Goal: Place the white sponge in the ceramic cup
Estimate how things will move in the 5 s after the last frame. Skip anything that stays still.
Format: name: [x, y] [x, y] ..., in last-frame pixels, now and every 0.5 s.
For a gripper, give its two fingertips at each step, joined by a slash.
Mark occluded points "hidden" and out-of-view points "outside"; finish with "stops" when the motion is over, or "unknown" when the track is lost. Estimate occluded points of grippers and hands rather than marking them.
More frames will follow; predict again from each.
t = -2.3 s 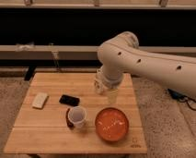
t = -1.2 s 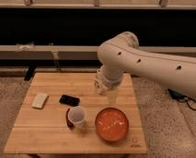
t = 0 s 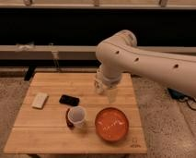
robot's right gripper: [109, 101]/[98, 79] [94, 92]/[84, 73] [75, 86]/[65, 71] [64, 91]/[53, 79] [59, 101]/[43, 92] [59, 101]/[43, 93] [52, 100]/[35, 93] [47, 98]/[29, 93] [45, 100]/[25, 99] [44, 102]/[23, 102] [45, 102]/[25, 102]

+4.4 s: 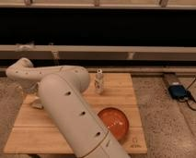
white rectangular sponge: [40, 101] [40, 101] [40, 101] [40, 101] [43, 100] [47, 100] [55, 98] [64, 97] [71, 98] [74, 103] [76, 108]
robot's right gripper: [44, 101]/[24, 101] [45, 102]/[25, 102] [47, 101]/[29, 99] [43, 100]/[37, 99] [42, 99]/[38, 99] [48, 98]/[43, 97] [56, 96]/[52, 95] [67, 94]/[63, 92] [75, 94]/[72, 92] [77, 99]/[74, 97] [84, 108]/[74, 101]

